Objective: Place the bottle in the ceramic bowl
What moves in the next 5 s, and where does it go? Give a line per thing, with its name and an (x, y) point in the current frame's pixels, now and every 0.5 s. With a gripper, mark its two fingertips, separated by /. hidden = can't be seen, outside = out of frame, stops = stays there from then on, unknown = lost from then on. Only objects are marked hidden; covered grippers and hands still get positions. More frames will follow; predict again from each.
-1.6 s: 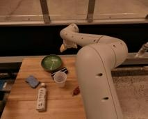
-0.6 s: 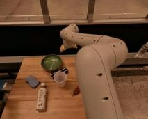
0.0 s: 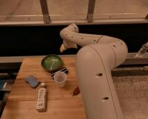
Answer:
robot's right gripper: (61, 52)/(74, 48) (61, 52)/(74, 48) (56, 55)/(69, 50) (51, 60)/(63, 54) (51, 64)/(64, 58) (51, 64)/(64, 58) (51, 65)/(64, 58) (46, 73)/(60, 65) (40, 79)/(55, 70) (35, 83)/(50, 73) (33, 85)/(48, 75)

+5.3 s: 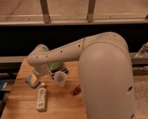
white-labelled plastic bottle: (42, 98) (42, 98) (42, 98) (42, 98) (42, 98) (42, 98) (42, 99) (42, 96) (42, 86) (43, 73) (41, 59)
robot's right gripper: (33, 85)/(48, 75) (33, 88)/(47, 78) (30, 93)/(45, 83) (31, 97)/(45, 87) (33, 99)/(48, 90) (34, 99)/(47, 92) (39, 96)/(40, 95) (38, 94)/(39, 94) (38, 84)/(39, 83) (39, 69)/(40, 69) (38, 56)/(39, 56)

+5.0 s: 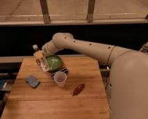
white-labelled plastic bottle: (41, 59) (42, 58) (43, 57) (45, 52) (49, 52) (50, 52) (51, 53) (51, 53) (52, 54) (52, 55) (51, 58)
robot's right gripper: (38, 56)/(39, 56) (38, 55)/(39, 54) (38, 54)/(39, 54) (43, 49)/(44, 49) (46, 49)/(47, 49) (48, 49)/(48, 49) (48, 50)/(49, 50) (48, 50)/(49, 50) (49, 51)/(50, 51) (49, 53)/(50, 53) (48, 57)/(49, 57)

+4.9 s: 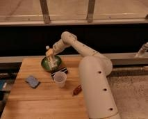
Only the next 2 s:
white-labelled plastic bottle: (51, 58) (50, 61) (50, 61) (50, 61) (52, 61)
robot's right gripper: (49, 56)/(50, 56) (47, 59)/(48, 58) (45, 59)/(50, 58) (43, 59)/(53, 58) (43, 59)/(53, 58)

